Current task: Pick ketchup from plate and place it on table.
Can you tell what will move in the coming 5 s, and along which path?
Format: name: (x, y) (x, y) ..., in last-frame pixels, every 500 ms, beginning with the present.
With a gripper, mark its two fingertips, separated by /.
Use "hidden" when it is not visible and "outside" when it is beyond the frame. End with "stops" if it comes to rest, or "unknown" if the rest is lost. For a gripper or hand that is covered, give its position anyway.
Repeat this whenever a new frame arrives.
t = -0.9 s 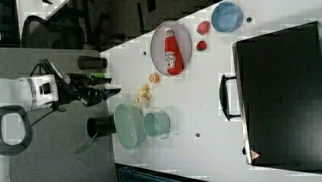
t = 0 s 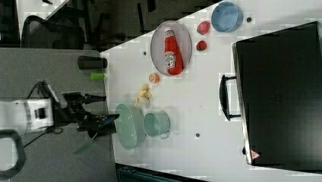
red ketchup bottle: (173, 53) (173, 53) (173, 53) (173, 53) (174, 52) (174, 51) (171, 53) (167, 54) (163, 56) (150, 64) (141, 73)
black robot gripper: (106, 99)/(119, 116) (128, 86)/(141, 101) (140, 79)/(155, 88) (150, 69)/(165, 74) (162, 62)/(174, 66) (173, 55)/(183, 57) (171, 56)/(181, 58) (167, 58)/(176, 60) (163, 60)/(172, 62) (149, 72)/(160, 73) (139, 86)/(150, 86)

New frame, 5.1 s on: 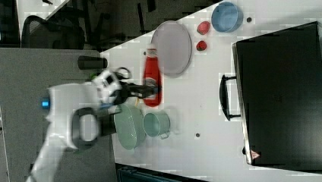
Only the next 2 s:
red ketchup bottle: (152, 78) (184, 100) (194, 103) (195, 99) (195, 97)
black robot gripper: (150, 88)/(160, 89) (182, 108)/(192, 111) (173, 102)/(185, 106) (147, 85)/(162, 90) (133, 76)/(150, 82)

